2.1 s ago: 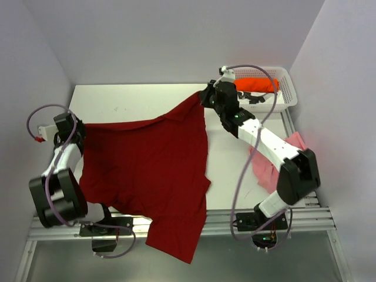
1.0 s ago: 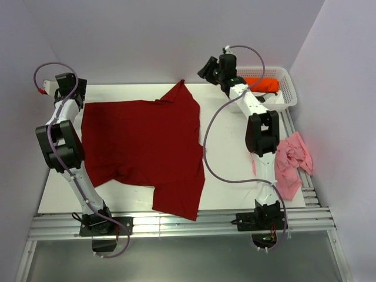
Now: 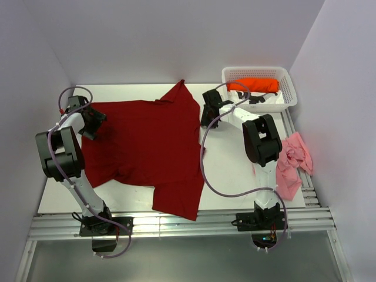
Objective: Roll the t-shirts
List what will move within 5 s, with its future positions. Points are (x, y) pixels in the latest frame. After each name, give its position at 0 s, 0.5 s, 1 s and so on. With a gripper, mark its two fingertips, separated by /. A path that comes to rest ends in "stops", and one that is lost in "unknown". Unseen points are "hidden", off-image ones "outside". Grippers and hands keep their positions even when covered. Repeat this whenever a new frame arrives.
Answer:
robot's left gripper: (98, 135)/(106, 122) (98, 137)/(105, 124) (97, 136)/(105, 124) (97, 136)/(105, 124) (100, 134)/(108, 122) (104, 130)/(112, 119) (105, 133)/(115, 120) (101, 135)/(111, 120) (94, 120)/(100, 104) (95, 119)/(98, 105) (99, 132)/(107, 115)
robot's right gripper: (203, 127)/(207, 128) (205, 140)/(211, 141) (200, 143)/(207, 144) (201, 149)/(202, 149) (214, 143)/(214, 143) (216, 140)/(221, 142) (210, 148)/(219, 150) (204, 175)/(213, 175) (189, 116)/(197, 118) (188, 117)/(196, 119) (206, 152)/(215, 154)

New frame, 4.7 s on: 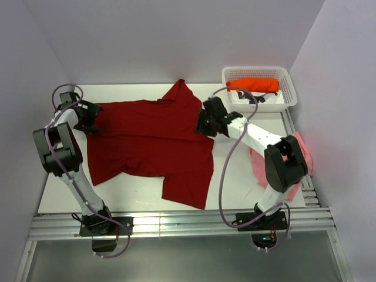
dark red t-shirt: (155, 142) (155, 142) (155, 142) (161, 142) (165, 142) stops
robot's left gripper: (99, 127)/(104, 111) (100, 146)/(108, 129) (95, 158)/(104, 140) (93, 163)/(101, 146) (105, 176)/(112, 159) (105, 182)/(110, 167) (113, 185)/(117, 174) (116, 183)/(116, 183) (108, 181)/(108, 181) (104, 179)/(104, 179) (101, 178)/(101, 178)
robot's right gripper: (195, 132)/(203, 133) (208, 161)/(217, 163) (208, 165)/(214, 167) (225, 158)/(225, 158) (233, 155)/(233, 155) (233, 155)/(233, 155) (233, 155)/(233, 155) (233, 155)/(233, 155) (234, 155)/(234, 155) (230, 152)/(236, 156) (229, 157)/(236, 160)

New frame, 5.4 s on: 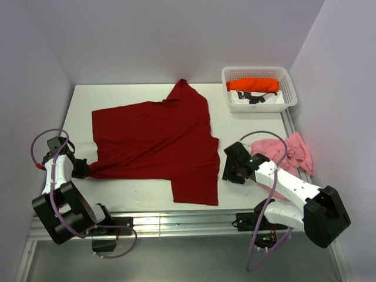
robot's left gripper: (88, 173)/(88, 173) (89, 172)/(89, 172) (88, 181)/(91, 168) (80, 157)/(85, 141) (92, 124)/(97, 113) (100, 113)/(100, 113) (97, 107)/(97, 107) (89, 109)/(94, 94) (134, 102)/(145, 90) (168, 125)/(181, 117) (172, 128)/(185, 121)
robot's right gripper: (224, 179)/(232, 181) (218, 180)/(226, 182) (213, 180)/(221, 182) (209, 171)/(215, 172) (211, 170)/(211, 170) (211, 170)/(211, 170) (217, 164)/(217, 164) (215, 154)/(216, 154) (216, 137)/(220, 139) (215, 138)/(216, 139) (199, 143)/(203, 144)

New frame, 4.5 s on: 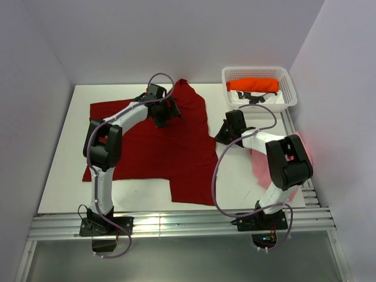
robot's left gripper: (169, 125)/(182, 117) (172, 129)/(185, 121) (178, 126)/(191, 119) (191, 137)/(199, 134) (194, 139)/(199, 137) (194, 140)/(199, 137) (186, 131)/(196, 127) (197, 140)/(201, 139) (197, 139)/(197, 139) stops
robot's right gripper: (215, 139)/(216, 139) (198, 144)/(202, 145) (221, 141)/(225, 143) (214, 142)/(217, 144) (208, 140)/(211, 141) (198, 144)/(201, 145) (199, 145)/(202, 146) (201, 146)/(204, 146) (202, 142)/(208, 144) (206, 145)/(209, 146) (212, 143)/(212, 143)

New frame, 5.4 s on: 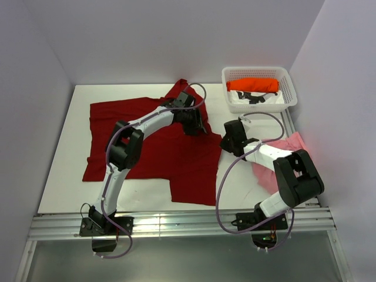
robot's left gripper: (198, 135)/(205, 132) (189, 110)/(197, 106) (181, 120)/(188, 116) (178, 123)/(185, 119) (185, 121)/(192, 118) (190, 121)/(197, 118) (190, 121)/(197, 118) (182, 122)/(189, 119) stops
robot's right gripper: (223, 144)/(223, 144) (226, 150)/(230, 152) (220, 120)/(222, 121) (211, 116)/(213, 117) (209, 118)/(211, 119) (204, 116)/(206, 117) (204, 113)/(206, 114) (203, 117)/(205, 118) (201, 118)/(203, 119) (208, 115)/(214, 118) (205, 118)/(210, 120)

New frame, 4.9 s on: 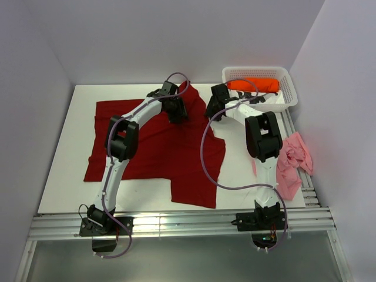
robot's left gripper: (182, 123)/(189, 120) (182, 123)/(189, 120) (182, 124)/(189, 121) (182, 124)/(189, 121) (181, 123)/(189, 120) (181, 123)/(189, 120) (181, 123)/(189, 120) (181, 123)/(189, 120) (180, 123)/(188, 120) (176, 113)/(185, 109) (188, 99)/(194, 94)
robot's right gripper: (206, 117)/(210, 119) (209, 116)/(209, 116) (196, 116)/(203, 116) (211, 112)/(216, 113) (207, 113)/(208, 114) (207, 113)/(207, 113) (198, 106)/(201, 107) (196, 106)/(201, 106) (200, 108)/(206, 109) (202, 106)/(207, 107) (206, 95)/(212, 97)

